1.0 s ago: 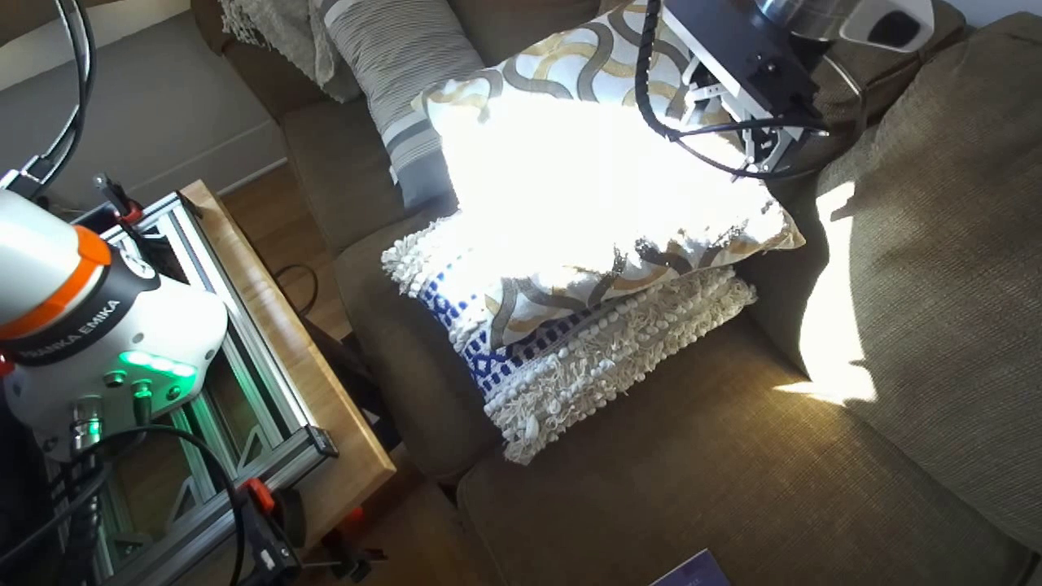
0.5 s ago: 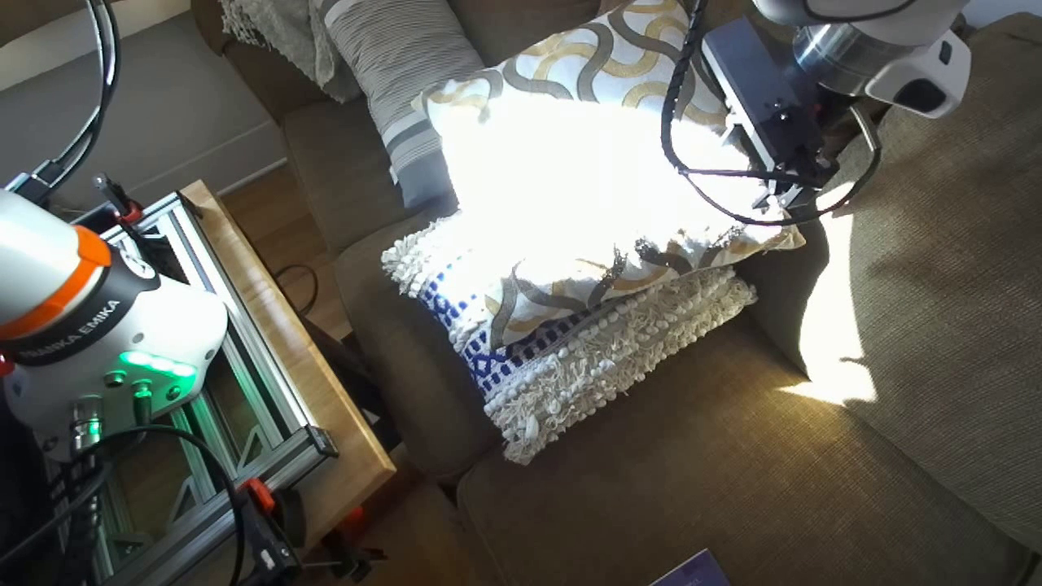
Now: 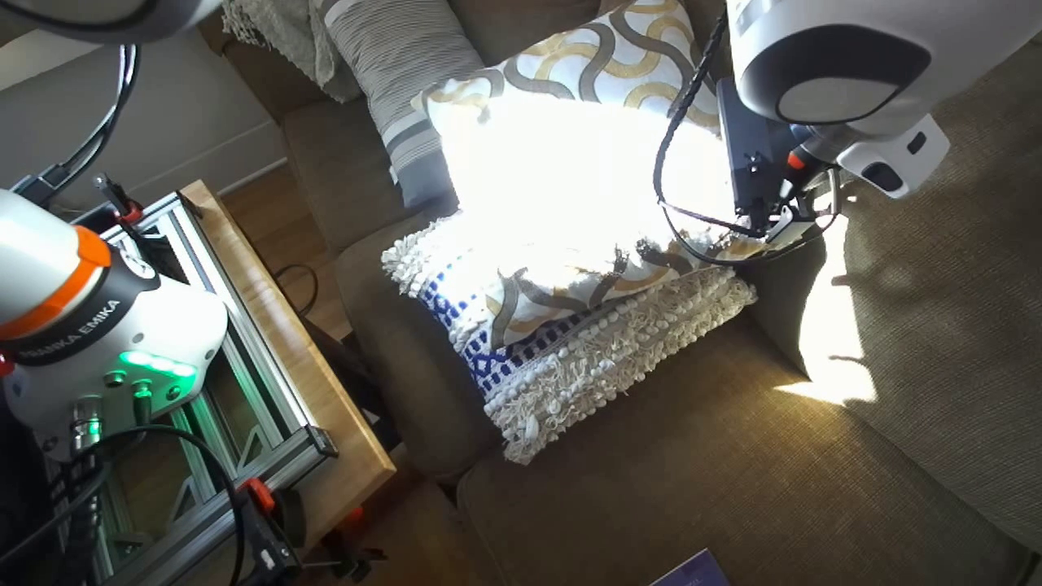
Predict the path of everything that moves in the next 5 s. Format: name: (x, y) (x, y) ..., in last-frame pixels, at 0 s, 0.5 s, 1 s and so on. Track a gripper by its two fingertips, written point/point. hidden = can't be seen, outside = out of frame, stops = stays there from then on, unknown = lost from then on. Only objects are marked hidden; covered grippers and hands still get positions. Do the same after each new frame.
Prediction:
white pillow with gold and gray wavy pattern: (593, 176) (591, 176) (584, 180) (580, 178) (602, 176) (623, 208) (630, 230) (637, 239) stops
gripper: (752, 237)/(742, 179) (730, 237)/(728, 190) (713, 212)/(708, 195) (695, 199)/(692, 195) (685, 205)/(681, 201) (705, 234)/(700, 230) (746, 219)/(700, 199) (713, 110)/(644, 71) (678, 98)/(624, 67) (668, 87)/(614, 63) (630, 91)/(587, 82)

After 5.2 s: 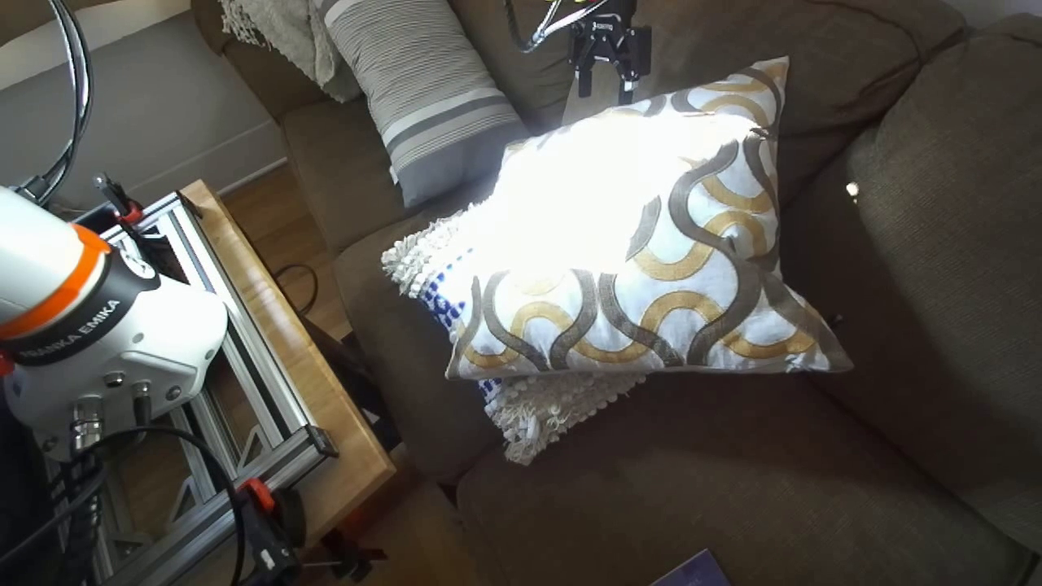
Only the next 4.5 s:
white pillow with gold and gray wavy pattern: (638, 241) (640, 250) (637, 258) (635, 259) (616, 252) (608, 250) (601, 249) stops
gripper: (626, 107)/(588, 97) (620, 128)/(592, 119) (595, 154)/(583, 149) (588, 148)/(582, 147) (560, 142)/(554, 141) (512, 154)/(505, 153) (536, 124)/(496, 120) (597, 55)/(530, 44) outside outside

